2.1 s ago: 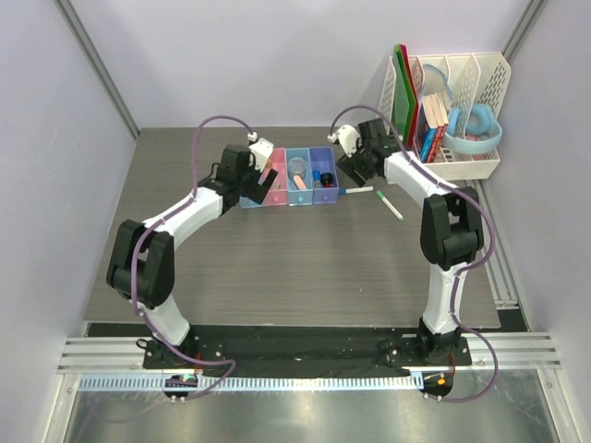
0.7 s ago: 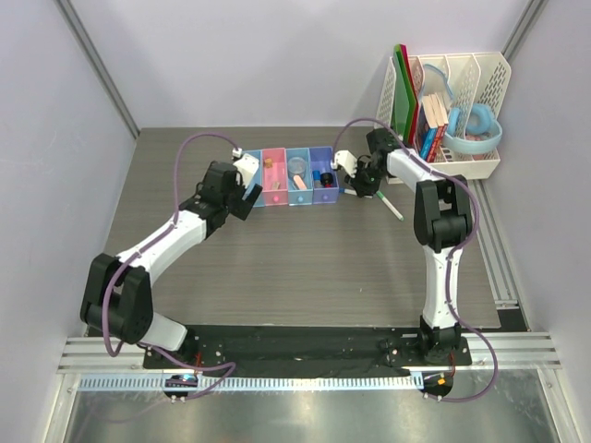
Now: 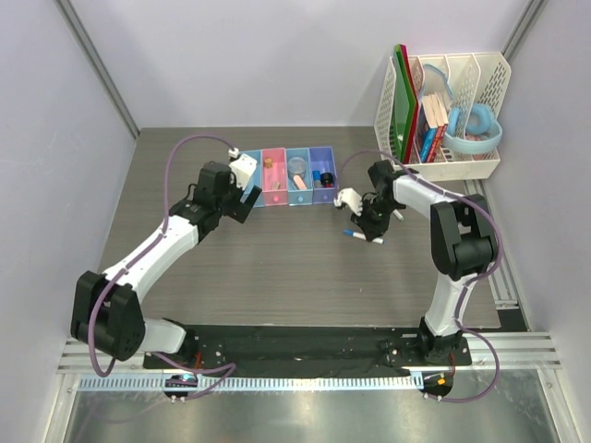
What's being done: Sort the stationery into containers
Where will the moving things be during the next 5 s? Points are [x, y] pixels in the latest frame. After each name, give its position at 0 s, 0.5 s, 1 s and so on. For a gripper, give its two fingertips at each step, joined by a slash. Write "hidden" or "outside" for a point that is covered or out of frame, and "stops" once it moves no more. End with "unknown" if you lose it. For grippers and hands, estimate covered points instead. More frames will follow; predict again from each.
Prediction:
white marker with blue cap: [363, 236] [323, 253] [307, 245] [307, 245] [306, 246] [306, 248] [306, 248] [303, 250] [293, 253] [287, 253] [287, 253]
robot's left gripper: [216, 188]/[245, 205] [222, 206]/[247, 227] [219, 215]/[243, 237] [220, 217]/[243, 240] [211, 218]/[237, 240] [206, 225]/[232, 247] [207, 231]/[232, 254] [207, 233]/[232, 255] [205, 233]/[230, 254] [206, 240]/[230, 261] [232, 246]/[251, 268]
robot's right gripper: [368, 239]/[368, 237] [331, 255]/[331, 253] [307, 246]/[308, 238] [327, 229]/[328, 227] [324, 239]/[324, 238] [306, 262]/[306, 262] [309, 241]/[309, 241] [316, 247]/[316, 247] [303, 266]/[303, 266] [285, 261]/[285, 261] [330, 258]/[333, 242]

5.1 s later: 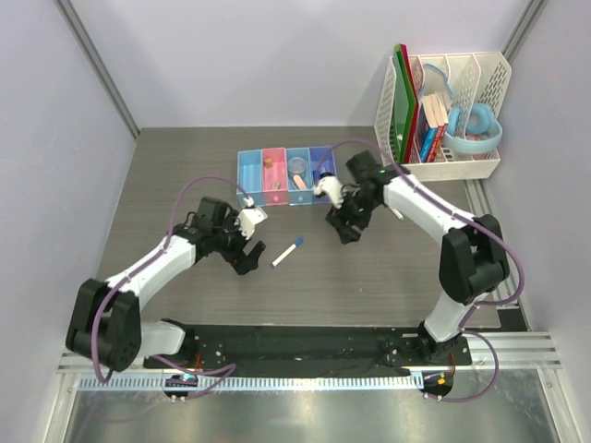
white marker with blue cap: [287, 253] [287, 253] [287, 253] [288, 253] [285, 240] [266, 196] [252, 177] [250, 176] [250, 180] stops
white marker with green cap: [390, 205] [390, 205] [390, 205] [390, 205] [389, 205] [385, 208] [372, 212] [344, 190] [313, 169] [287, 158] [259, 159]
robot's left gripper: [240, 243]/[257, 266] [271, 238]/[284, 261] [279, 248]/[289, 268] [287, 255]/[289, 258] [284, 251]/[285, 252] [257, 198]/[258, 198] [247, 178]/[247, 179] [250, 172]/[250, 172] [244, 178]/[258, 181] [223, 161]/[246, 167] [181, 209]/[215, 219]
robot's right gripper: [343, 243]/[349, 226] [370, 218]/[381, 205] [380, 209]/[393, 198] [389, 214]/[401, 205] [393, 214]/[402, 206] [390, 212]/[391, 211] [379, 229]/[380, 228] [348, 202]/[349, 201] [318, 172]/[319, 171] [293, 155]/[294, 155] [263, 165]/[263, 165]

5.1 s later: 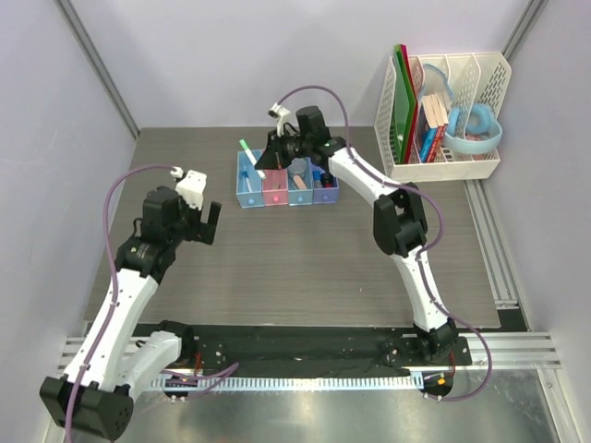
white marker with blue cap: [248, 180] [248, 180] [248, 180] [248, 180] [248, 180] [248, 180] [248, 186] [249, 199] [252, 213] stops
white marker with green cap: [252, 159] [243, 163] [253, 175] [259, 180] [259, 180] [259, 180] [259, 185] [261, 196] [265, 212] [267, 217] [267, 217]
light blue bin: [250, 179] [250, 179] [250, 179] [250, 179] [250, 179] [250, 179] [251, 184] [253, 196] [256, 211] stops
pink bin: [274, 176] [274, 176] [274, 176] [274, 176] [274, 176] [274, 176] [275, 181] [277, 192] [282, 206] [284, 213] [284, 213]
blue bin with round tub and eraser: [298, 176] [298, 176] [298, 176] [298, 176] [298, 176] [298, 176] [299, 179] [301, 188] [307, 204] [310, 214] [310, 214]
purple bin: [323, 175] [323, 175] [323, 175] [323, 175] [323, 175] [323, 175] [324, 177] [327, 185] [333, 202] [337, 215] [337, 215]
robot's left gripper: [178, 212]/[213, 222] [176, 227]/[210, 238] [179, 229]/[212, 240] [180, 228]/[213, 240] [196, 183]/[227, 194] [245, 171]/[271, 181] [252, 177]/[277, 187] [253, 193]/[277, 203] [258, 204]/[281, 215] [264, 207]/[286, 219] [259, 186]/[285, 200]
robot's right gripper: [257, 167]/[257, 167] [246, 173]/[247, 172] [245, 174]/[249, 171] [253, 173]/[260, 168] [323, 148]/[334, 141] [310, 181]/[320, 175] [306, 189]/[316, 183] [307, 197]/[316, 192] [315, 219]/[323, 213] [317, 230]/[325, 225] [313, 216]/[328, 205]

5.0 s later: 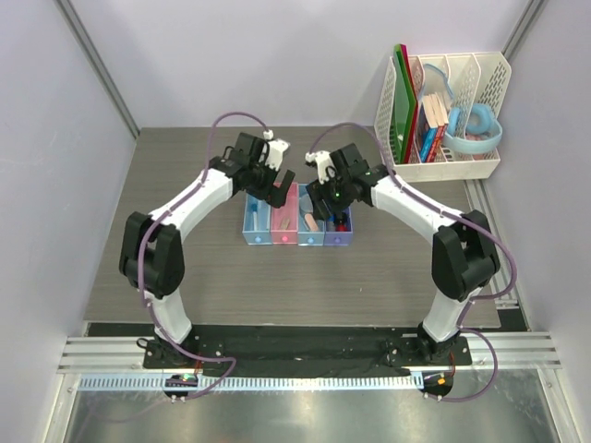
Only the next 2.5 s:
robot's left gripper: [260, 189]/[285, 203] [211, 185]/[242, 199] [165, 223]/[198, 229] [150, 223]/[181, 223] [153, 222]/[183, 223] [156, 222]/[185, 223]
robot's right gripper: [315, 218]/[328, 209] [342, 206]/[366, 184] [393, 234]/[419, 218] [404, 226]/[432, 213] [415, 220]/[442, 209] [412, 221]/[438, 209]

